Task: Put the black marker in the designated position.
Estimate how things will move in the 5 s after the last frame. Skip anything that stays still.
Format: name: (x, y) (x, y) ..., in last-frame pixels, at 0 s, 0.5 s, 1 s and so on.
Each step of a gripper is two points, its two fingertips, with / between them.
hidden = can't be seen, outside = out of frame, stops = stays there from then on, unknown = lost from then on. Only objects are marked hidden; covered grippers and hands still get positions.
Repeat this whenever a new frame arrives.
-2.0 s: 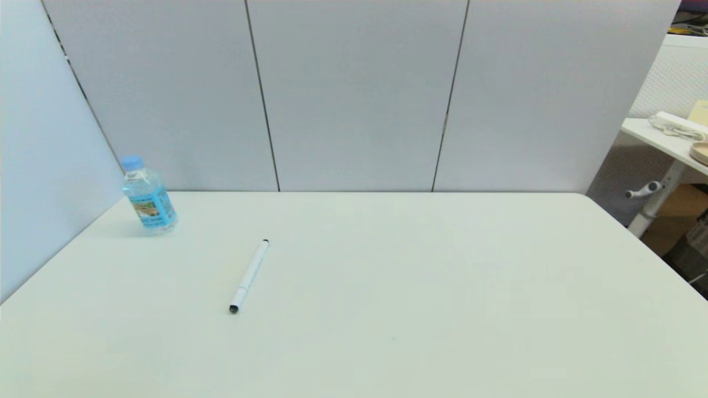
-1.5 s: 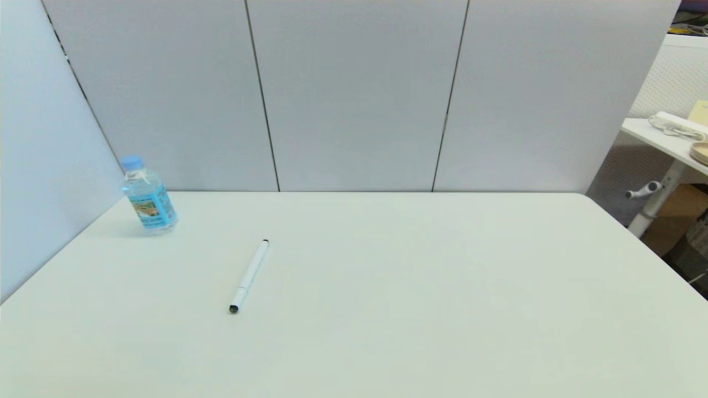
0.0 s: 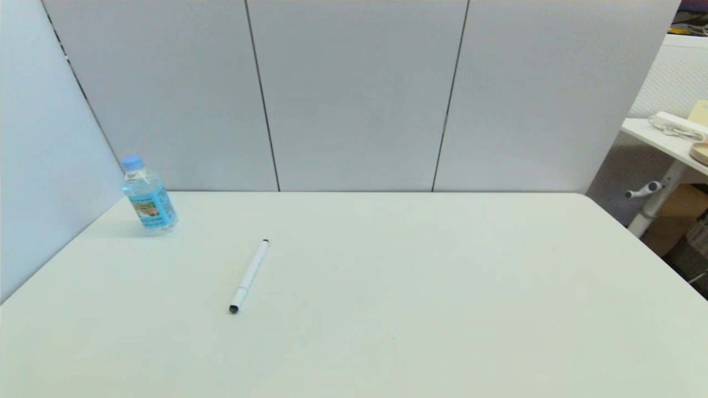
robot's left gripper: outside outside/(32, 395) outside/(52, 238) (142, 165)/(204, 190) (216, 219)/(266, 235) (206, 264)/(256, 272) (213, 262)/(263, 267) (220, 266)/(269, 273) (227, 266)/(275, 275) (233, 266)/(275, 274) (253, 269)/(257, 269)

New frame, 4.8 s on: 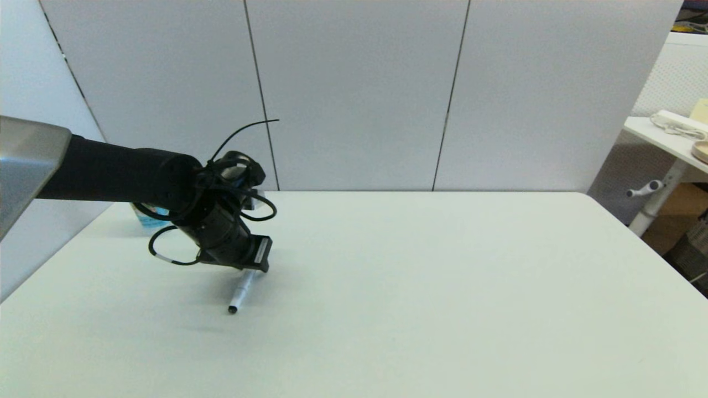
white marker with black ends: (249, 276) (248, 276) (243, 268) (199, 220) (164, 208) (183, 226) (192, 231) (199, 234) stops
robot's left gripper: (243, 266)/(267, 270) (252, 270)/(257, 271) (247, 258)/(253, 259) (198, 211)/(203, 212) (169, 203)/(174, 203) (186, 222)/(191, 222) (193, 224)/(198, 225) (188, 224)/(206, 225) (181, 204)/(214, 208) (129, 123)/(182, 135) outside/(78, 115)

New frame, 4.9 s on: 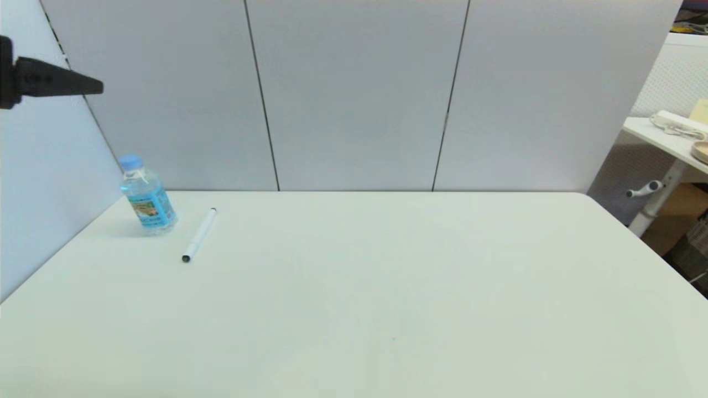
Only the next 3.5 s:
robot's left gripper: (23, 73)/(100, 90) outside/(40, 221) outside outside outside stops

